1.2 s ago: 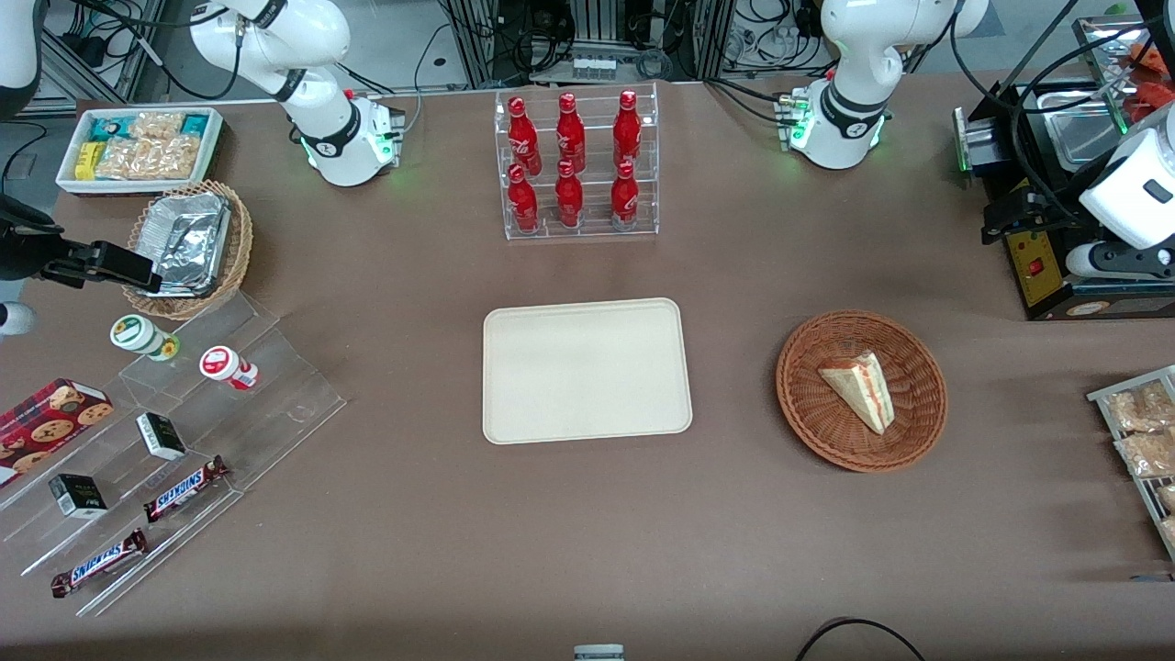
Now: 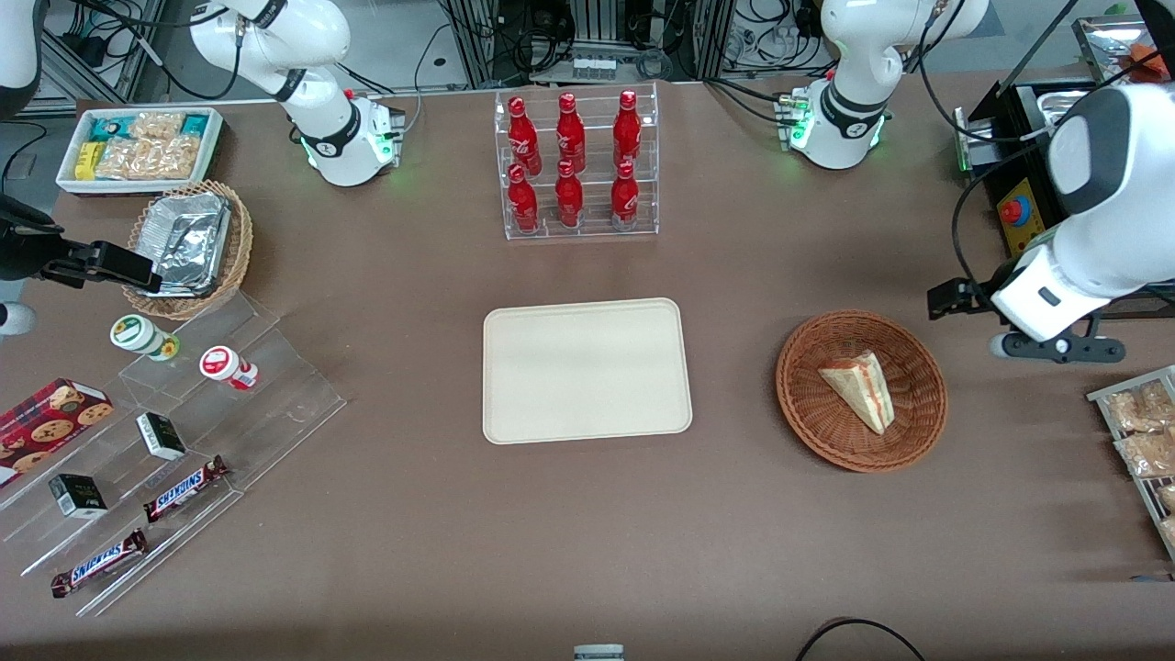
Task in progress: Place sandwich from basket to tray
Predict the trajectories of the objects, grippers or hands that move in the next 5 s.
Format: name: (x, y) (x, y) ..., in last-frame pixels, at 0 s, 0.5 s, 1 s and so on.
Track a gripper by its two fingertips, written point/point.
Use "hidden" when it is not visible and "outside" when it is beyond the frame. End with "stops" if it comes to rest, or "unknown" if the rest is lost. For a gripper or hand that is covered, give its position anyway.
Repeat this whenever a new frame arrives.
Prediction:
triangular sandwich: (859, 389) (859, 389) (859, 389) (859, 389) (859, 389) (859, 389) (855, 389) (825, 385) (761, 382) (681, 378) (620, 374)
gripper: (935, 312)/(1000, 316) (907, 342)/(965, 338) (886, 363)/(934, 344) (851, 377)/(894, 353) (846, 384)/(885, 356) (846, 381)/(876, 358) (855, 372)/(866, 365) (846, 372)/(853, 367) (756, 351)/(763, 349) (672, 355)/(680, 354) (610, 349)/(618, 348)

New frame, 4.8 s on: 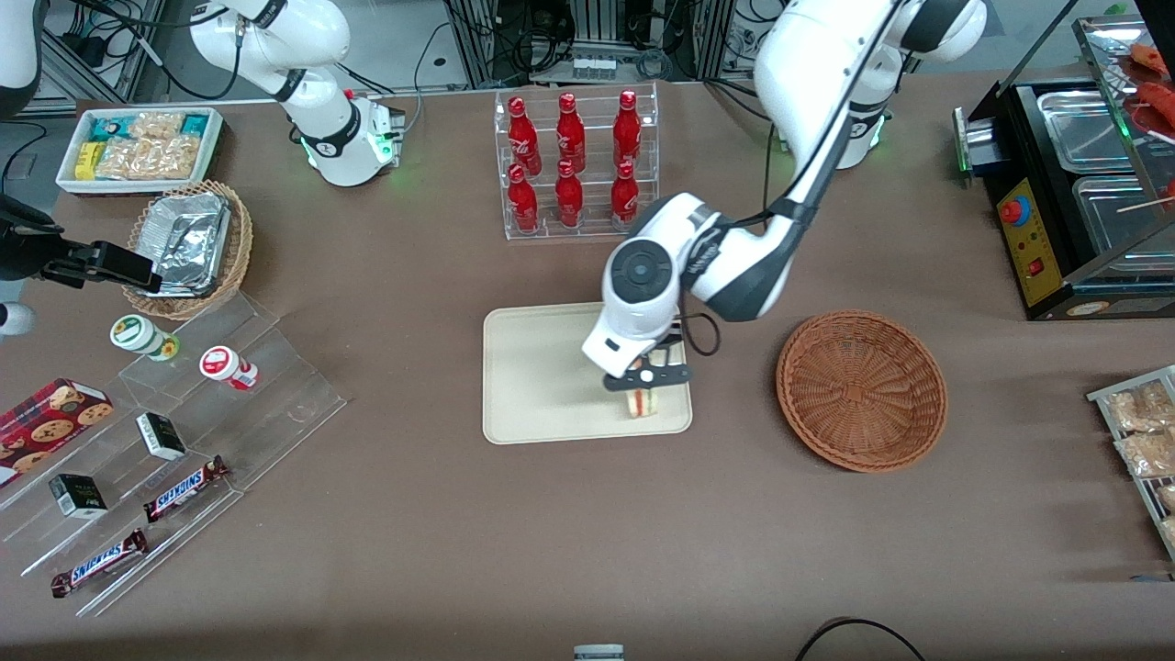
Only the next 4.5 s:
triangular sandwich: (641, 376) (598, 371) stops
gripper: (635, 352)/(642, 351) (593, 344)/(600, 344) (588, 347)/(595, 346) (587, 350)/(594, 349) (568, 354)/(607, 346) (562, 343)/(613, 332) (622, 344)/(679, 336) (728, 362)/(789, 351) (830, 338)/(894, 335) (913, 288)/(980, 287)

